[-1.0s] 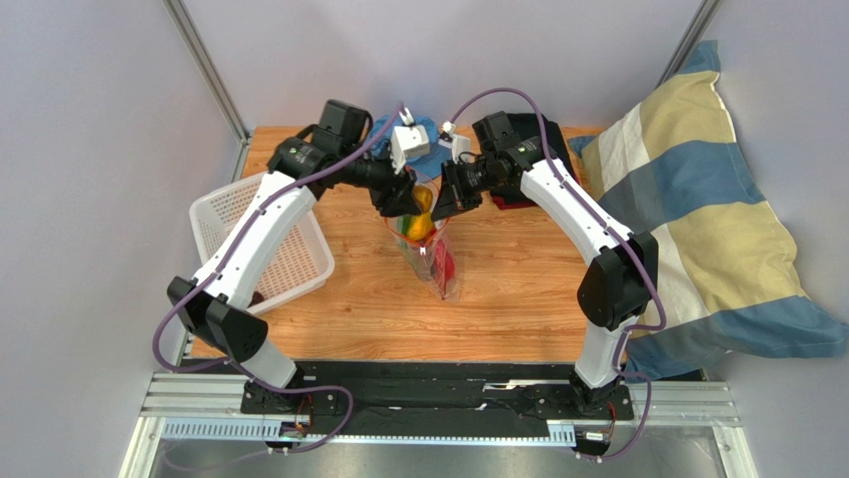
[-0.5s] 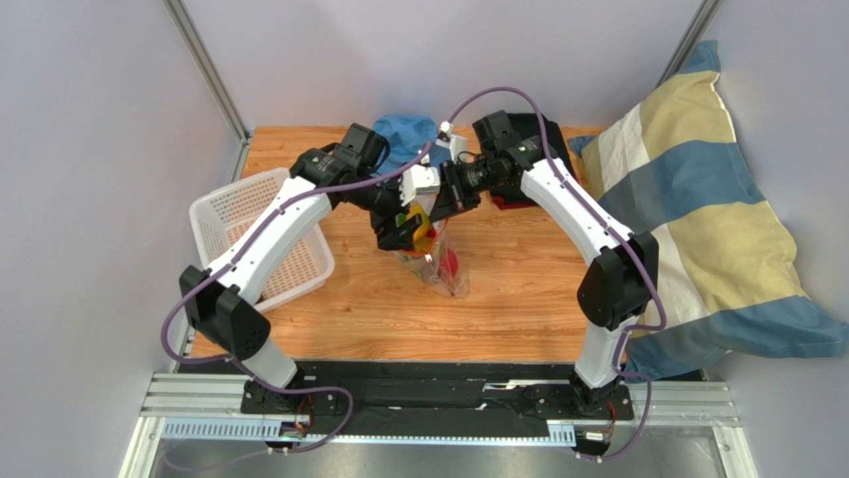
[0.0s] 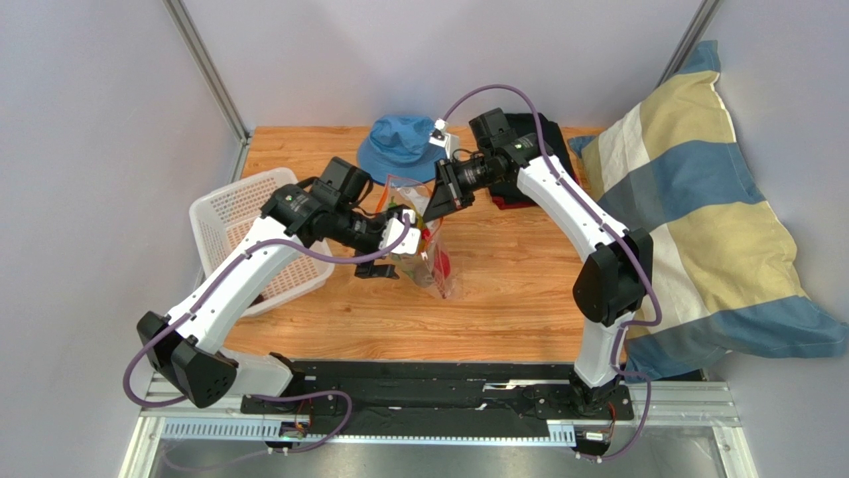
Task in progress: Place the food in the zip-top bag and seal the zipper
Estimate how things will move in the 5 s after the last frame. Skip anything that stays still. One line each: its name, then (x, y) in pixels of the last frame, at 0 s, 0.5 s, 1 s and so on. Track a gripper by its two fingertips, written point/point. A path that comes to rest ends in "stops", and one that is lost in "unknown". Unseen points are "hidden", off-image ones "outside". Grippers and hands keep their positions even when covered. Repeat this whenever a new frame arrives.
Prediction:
clear zip-top bag with orange zipper: (423, 244) (422, 260) (426, 249) (430, 249) (433, 250) (434, 250) (435, 251) (435, 248) (451, 250) (462, 244) (458, 231)
yellow mango: (405, 226) hidden hidden hidden hidden hidden (402, 236) (405, 241) (425, 256) (440, 256) (435, 243)
brown potato: hidden hidden hidden hidden hidden hidden hidden (437, 246) (454, 242) (472, 237) (467, 224)
robot's left gripper: (409, 243)/(400, 278) (416, 265)/(416, 265) (436, 253)/(436, 253) (443, 249)/(443, 249) (446, 248)/(446, 248) (438, 223)/(439, 238) (456, 220)/(456, 241) (457, 229)/(457, 232) (434, 225)/(433, 227) (395, 227)/(395, 229) (383, 212)/(384, 214)
robot's right gripper: (423, 220)/(423, 220) (409, 224)/(424, 212) (469, 242)/(480, 220) (451, 249)/(455, 231) (447, 239)/(447, 238) (449, 240)/(449, 240) (451, 240)/(451, 240) (457, 237)/(457, 237) (475, 226)/(475, 226) (507, 212)/(507, 212) (505, 201)/(505, 201)

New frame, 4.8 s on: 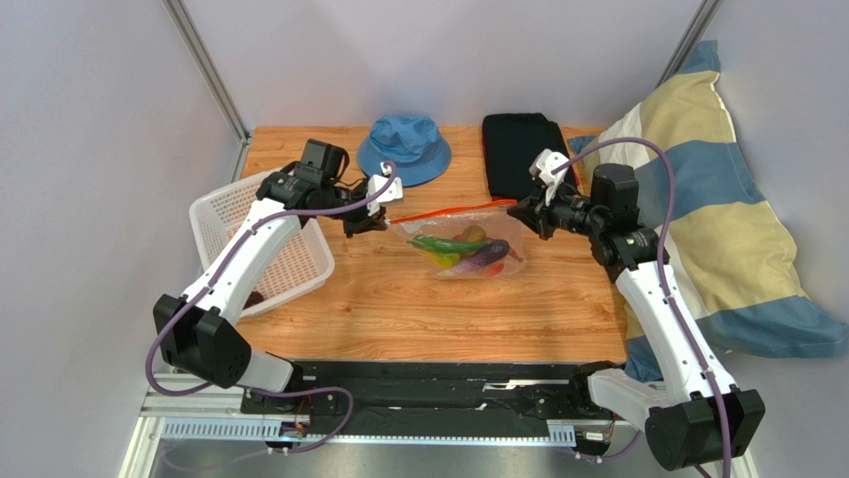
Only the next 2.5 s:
clear zip-top bag with orange zipper: (463, 242) (447, 209) (442, 252) (445, 278) (447, 295) (447, 295)
yellow mango: (442, 255) (422, 219) (428, 262) (423, 277) (419, 285) (419, 285)
brown potato: (474, 235) (455, 203) hidden hidden (455, 299) (455, 299)
robot's left gripper: (386, 225)/(386, 227) (378, 187)/(379, 189) (382, 248)/(383, 249) (385, 282)/(388, 317) (356, 211)/(376, 241) (310, 190)/(339, 195)
robot's right gripper: (508, 210)/(508, 210) (500, 185)/(500, 185) (487, 247)/(487, 247) (504, 320)/(505, 282) (502, 255)/(525, 224) (516, 205)/(547, 201)

